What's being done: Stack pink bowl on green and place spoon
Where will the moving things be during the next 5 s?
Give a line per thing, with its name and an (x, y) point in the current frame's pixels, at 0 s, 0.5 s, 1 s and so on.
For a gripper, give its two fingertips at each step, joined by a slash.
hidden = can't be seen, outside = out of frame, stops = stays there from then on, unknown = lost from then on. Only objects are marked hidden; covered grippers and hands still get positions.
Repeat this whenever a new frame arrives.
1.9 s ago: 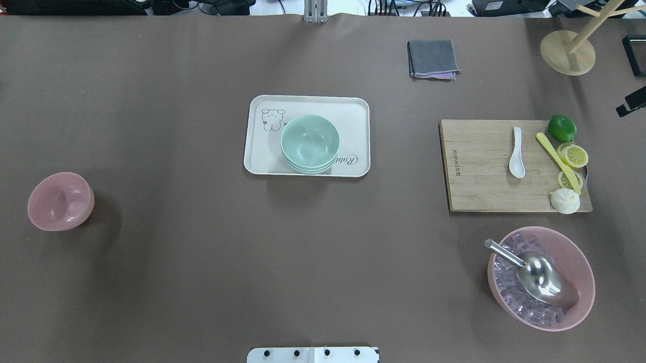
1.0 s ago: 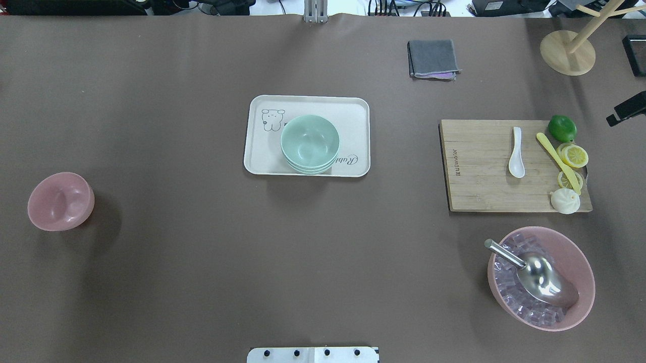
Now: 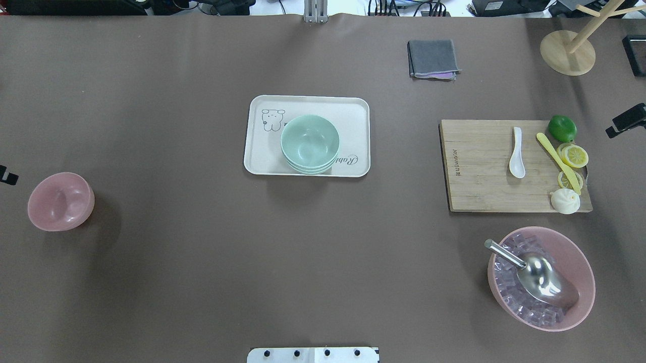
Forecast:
small pink bowl: (61, 202) (61, 202) (61, 202) (61, 202) (61, 202) (76, 191) (93, 177) (147, 161) (223, 143) (283, 134) (299, 137)
robot's left gripper: outside/(13, 180) outside/(27, 184) outside/(32, 188) (13, 186)/(43, 191) (24, 189)/(50, 194) (38, 193)/(45, 194) (58, 183)/(59, 183) (131, 149)/(132, 149) (209, 136)/(211, 136) (257, 139)/(258, 139) (279, 141)/(280, 141)
robot's right gripper: (609, 134)/(643, 127) (604, 140)/(637, 132) (600, 141)/(633, 133) (592, 139)/(625, 131) (582, 144)/(613, 135) (579, 144)/(610, 135) (576, 141)/(608, 133) (543, 143)/(576, 140) (513, 154)/(546, 154) (503, 150)/(536, 151) (500, 149)/(533, 150)

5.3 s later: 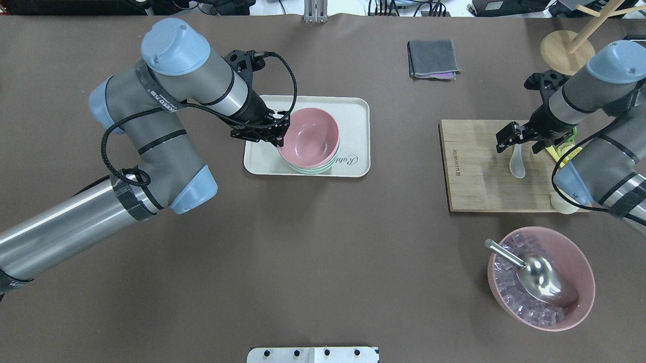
white ceramic spoon: (517, 155) (515, 156) (514, 156) (506, 151) (470, 138) (392, 131) (336, 135) (324, 138) (318, 135) (316, 130) (316, 130)
robot's left gripper: (279, 141)/(281, 141) (266, 139)/(291, 134) (259, 138)/(295, 132) (259, 139)/(295, 132) (224, 143)/(260, 137) (128, 160)/(162, 162) (85, 166)/(119, 172) (86, 165)/(119, 171) (85, 166)/(119, 171) (54, 160)/(88, 166) outside/(3, 189)
robot's right gripper: (499, 150)/(532, 150) (500, 151)/(532, 152) (503, 151)/(515, 152) (502, 149)/(508, 149) (469, 131)/(476, 132) (386, 123)/(393, 126) (333, 127)/(339, 130) (326, 126)/(333, 130) (325, 117)/(351, 132) (450, 127)/(485, 135) (584, 129)/(619, 124)

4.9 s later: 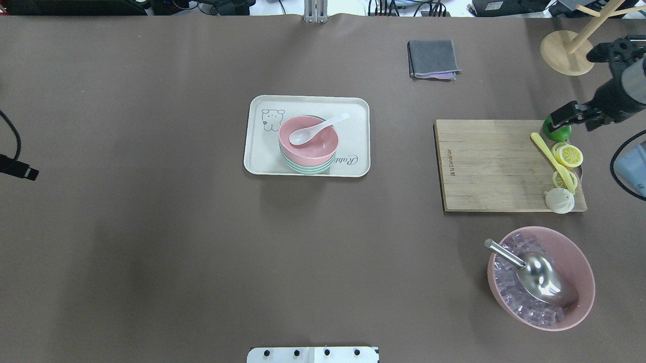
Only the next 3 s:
robot's left gripper: outside/(32, 176) outside outside outside outside outside outside
robot's right gripper: (552, 129)/(587, 127) (623, 129)/outside (629, 129)/outside stops

